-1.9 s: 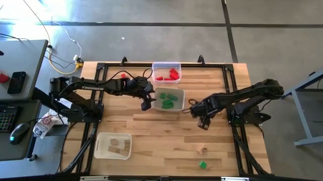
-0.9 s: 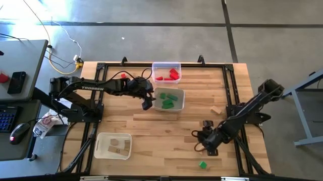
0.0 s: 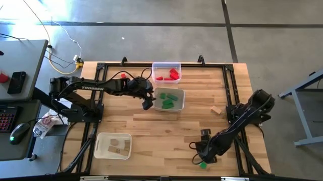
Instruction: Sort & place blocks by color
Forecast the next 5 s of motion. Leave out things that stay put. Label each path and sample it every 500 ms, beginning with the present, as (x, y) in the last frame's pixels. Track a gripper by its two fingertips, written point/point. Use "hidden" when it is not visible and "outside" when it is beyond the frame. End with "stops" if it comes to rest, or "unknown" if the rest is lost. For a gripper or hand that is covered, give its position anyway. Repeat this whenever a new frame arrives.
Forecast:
wooden block: hidden hidden hidden hidden (176, 104) (171, 98) (169, 96) (167, 96) (166, 96) (164, 98) (157, 105)
robot's left gripper: (154, 93)/(156, 99) (155, 92)/(157, 98) (160, 89)/(163, 94) (160, 88)/(164, 93) (160, 89)/(164, 93) (161, 94)/(165, 98) (164, 96)/(167, 100) (164, 96)/(167, 100) (165, 97)/(166, 99) (163, 98)/(165, 100) (159, 100)/(160, 103)
robot's right gripper: (204, 151)/(202, 144) (204, 149)/(204, 147) (198, 141)/(198, 138) (187, 123)/(188, 121) (179, 104)/(180, 102) (173, 96)/(173, 94) (170, 95)/(171, 93) (167, 95)/(168, 93) (167, 96)/(168, 93) (166, 100)/(167, 96) (167, 108)/(170, 101)

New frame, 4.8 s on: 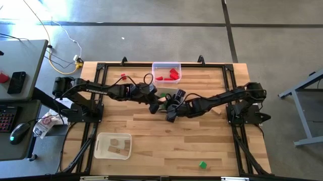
wooden block: (163, 100) (152, 110) (141, 121) (129, 133) (117, 141) hidden hidden hidden (111, 142) stops
robot's left gripper: (161, 99)/(163, 101) (156, 107)/(157, 109) (141, 118)/(142, 121) (126, 129)/(126, 133) (119, 138)/(118, 142) (118, 139)/(117, 144) (118, 138)/(118, 144) (122, 141)/(120, 148) (133, 131)/(131, 138) (137, 122)/(136, 129) (136, 103)/(137, 110)
robot's right gripper: (165, 105)/(168, 99) (169, 111)/(172, 104) (175, 114)/(178, 108) (177, 122)/(181, 115) (183, 135)/(187, 129) (192, 150)/(196, 144) (199, 158)/(202, 152) (201, 161)/(205, 155) (201, 167)/(206, 161) (204, 167)/(207, 162) (201, 162)/(202, 159)

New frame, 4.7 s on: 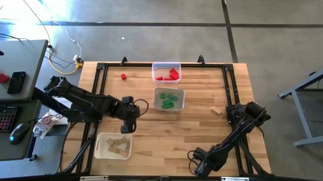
robot's left gripper: (136, 114)/(136, 121) (133, 99)/(134, 106) (131, 90)/(133, 96) (128, 84)/(131, 90) (124, 76)/(128, 81) (120, 69)/(124, 73) (121, 69)/(125, 74) (123, 72)/(127, 76) stops
robot's right gripper: (204, 166)/(206, 163) (196, 156)/(198, 153) (185, 137)/(186, 134) (179, 121)/(180, 118) (175, 103)/(176, 100) (173, 92)/(175, 90) (170, 91)/(172, 89) (170, 93)/(172, 90) (171, 97)/(172, 95) (171, 100)/(173, 97) (170, 101)/(173, 97)

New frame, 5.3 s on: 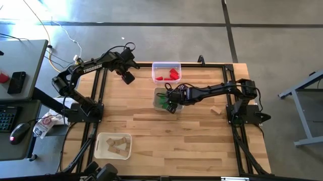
robot's left gripper: (123, 72)/(127, 76) (122, 70)/(127, 74) (123, 75)/(127, 80) (121, 75)/(125, 80) (121, 75)/(125, 80) (121, 75)/(125, 79) (122, 75)/(125, 80) (122, 77)/(125, 81) (123, 77)/(125, 79) (126, 77)/(128, 79) (135, 74)/(136, 76)
robot's right gripper: (170, 100)/(174, 95) (170, 101)/(173, 96) (171, 102)/(174, 97) (171, 102)/(174, 97) (171, 102)/(174, 97) (170, 102)/(173, 97) (170, 102)/(173, 97) (170, 104)/(173, 99) (171, 105)/(174, 100) (172, 106)/(175, 100) (177, 106)/(181, 101)

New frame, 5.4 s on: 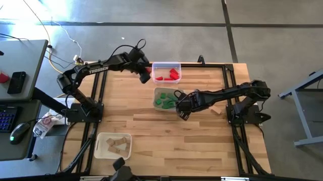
red cube: (148, 69) (155, 68) (158, 69) stops
robot's left gripper: (147, 71)/(148, 73) (155, 66)/(157, 69) (158, 66)/(160, 70) (157, 66)/(160, 71) (156, 72)/(158, 77) (153, 84)/(154, 90) (152, 86)/(153, 93) stops
robot's right gripper: (184, 107)/(188, 102) (190, 111)/(194, 106) (192, 116)/(196, 111) (195, 115)/(199, 110) (204, 109)/(209, 104) (204, 105)/(208, 100) (212, 104)/(216, 99) (218, 108)/(223, 104) (215, 107)/(220, 103) (213, 110)/(217, 105) (214, 111)/(218, 107)

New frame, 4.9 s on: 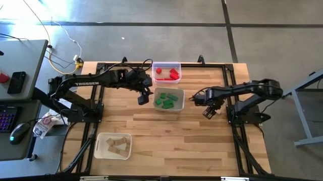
robot's right gripper: (214, 111)/(218, 106) (214, 111)/(218, 107) (215, 111)/(217, 109) (217, 110)/(217, 110) (217, 110)/(219, 107) (214, 109)/(219, 104) (218, 108)/(223, 103) (217, 109)/(221, 105) (219, 109)/(220, 107) (209, 107)/(211, 106) (194, 109)/(195, 107)

